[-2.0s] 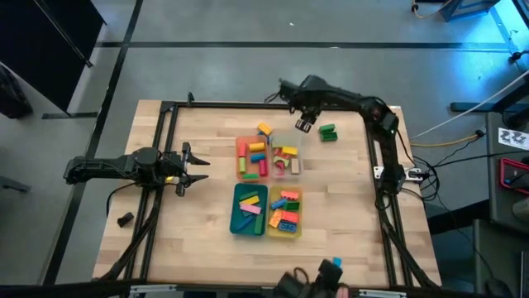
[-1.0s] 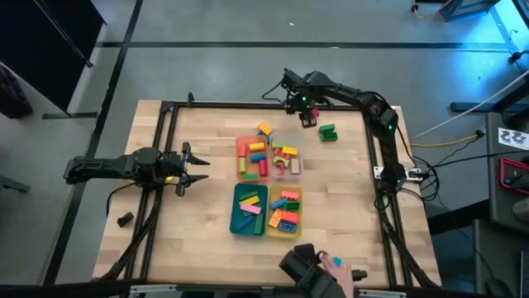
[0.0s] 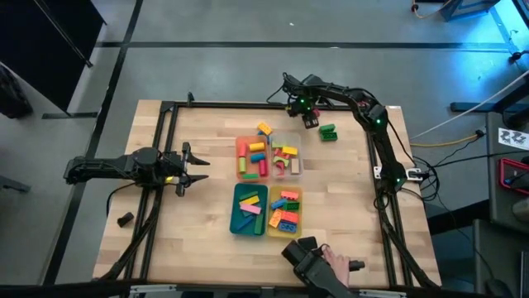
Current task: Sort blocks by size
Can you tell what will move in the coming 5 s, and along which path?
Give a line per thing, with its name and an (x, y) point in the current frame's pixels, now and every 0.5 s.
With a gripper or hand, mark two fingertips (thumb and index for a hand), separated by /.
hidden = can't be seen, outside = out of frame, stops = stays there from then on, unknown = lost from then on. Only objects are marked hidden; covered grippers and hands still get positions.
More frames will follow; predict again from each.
red studded brick: (312, 114) (313, 115) (316, 114) (319, 113) hidden hidden hidden hidden (278, 210) stops
human hand: (327, 259)/(325, 247) (328, 261)/(326, 249) (327, 268)/(328, 256) (323, 276)/(328, 263) outside outside outside outside outside outside outside
robot's right gripper: (308, 119)/(306, 112) (308, 119)/(307, 111) (309, 120)/(308, 115) (317, 122)/(315, 116) (297, 138)/(296, 131) (286, 187)/(286, 178) (281, 211)/(281, 202) (283, 230)/(289, 216) (295, 256)/(307, 247) (312, 285)/(327, 281) (315, 294)/(329, 291)

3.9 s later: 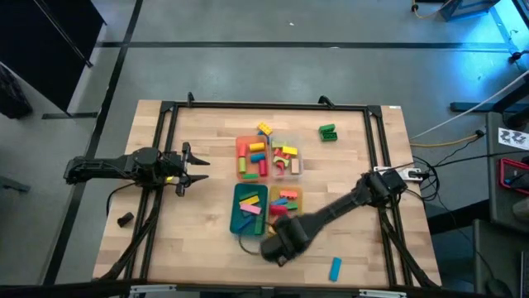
light blue flat block: (336, 269) hidden hidden hidden hidden hidden hidden (297, 248) (269, 228) (258, 220) (253, 216)
robot's right gripper: (291, 249)/(302, 239) (311, 276)/(326, 273) (310, 296)/(324, 294) (326, 282)/(340, 281) (326, 274)/(340, 272) (327, 270)/(341, 268) (326, 269)/(332, 269) (299, 253)/(305, 251) (268, 229)/(274, 226) (249, 217)/(255, 212) (248, 207)/(253, 202)

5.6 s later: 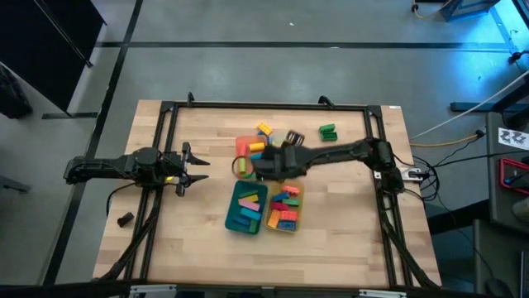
green studded brick: (326, 128) (326, 128) (326, 128) (326, 128) (326, 128) (326, 128) (325, 128) (324, 128) (322, 128) (320, 126) (317, 124)
human hand: outside outside (345, 290)/(350, 281) (340, 286)/(344, 274) (340, 286)/(345, 272) (345, 289)/(351, 276) (343, 288)/(350, 275) (341, 286)/(348, 273) (337, 286)/(342, 274) stops
robot's right gripper: (282, 154)/(285, 147) (308, 134)/(313, 126) (321, 125)/(324, 114) (318, 126)/(320, 116) (321, 126)/(323, 116) (326, 127)/(328, 116) (334, 131)/(335, 121) (326, 131)/(327, 121) (319, 131)/(320, 123) (317, 129)/(318, 123) (315, 121)/(316, 115)

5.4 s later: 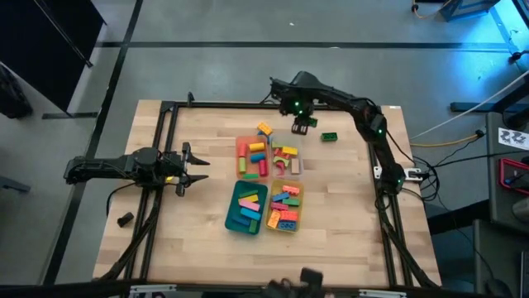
green studded brick: (310, 122) hidden hidden hidden (291, 204) stops
dark green studded brick: (329, 137) (329, 137) (329, 137) hidden hidden hidden (329, 137) (329, 139) (329, 144) (323, 156) (314, 176)
robot's right gripper: (306, 124)/(307, 117) (284, 168)/(284, 161) (277, 196)/(276, 186) (286, 189)/(285, 177) (313, 157)/(315, 147) (339, 147)/(341, 138) (328, 141)/(329, 132) (326, 144)/(328, 136) (332, 146)/(333, 143) (318, 158)/(320, 155) (308, 184)/(309, 179)

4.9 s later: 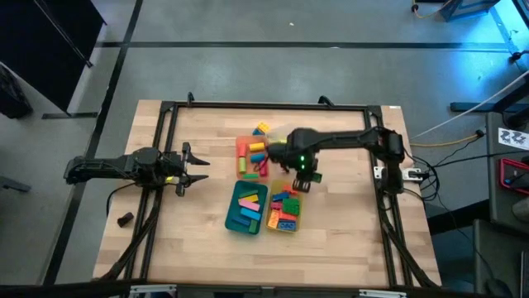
robot's left gripper: (210, 165)/(209, 176) (210, 165)/(209, 176) (210, 165)/(209, 176) (210, 165)/(209, 176) (210, 165)/(209, 176) (210, 164)/(209, 175) (213, 158)/(212, 168) (237, 166)/(236, 176) (261, 183)/(259, 193) (277, 191)/(274, 202) (274, 195)/(271, 205)
robot's right gripper: (309, 179)/(311, 174) (290, 199)/(290, 194) (280, 191)/(283, 182) (282, 204)/(283, 192) (270, 205)/(272, 194) (270, 203)/(271, 191) (269, 203)/(271, 191) (269, 202)/(271, 191) (270, 199)/(272, 187) (271, 199)/(273, 187) (278, 196)/(280, 184)

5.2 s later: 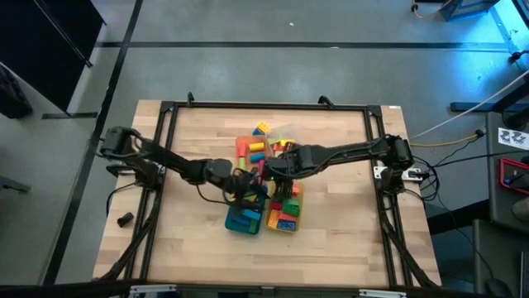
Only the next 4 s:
clear bin: (286, 150) (286, 150) (286, 150) (287, 150) (291, 155) (293, 160) stops
robot's left gripper: (270, 199)/(266, 209) (236, 177)/(233, 188) (218, 169)/(216, 180) (217, 168)/(215, 179) (217, 168)/(215, 179) (217, 165)/(216, 176) (219, 132)/(223, 141) (228, 112)/(234, 119) (223, 108)/(229, 114)
robot's right gripper: (280, 177)/(283, 165) (286, 152)/(290, 141) (289, 156)/(292, 145) (297, 160)/(300, 149) (293, 174)/(295, 163) (292, 176)/(295, 166) (287, 146)/(291, 134) (277, 124)/(282, 113) (266, 121)/(272, 112)

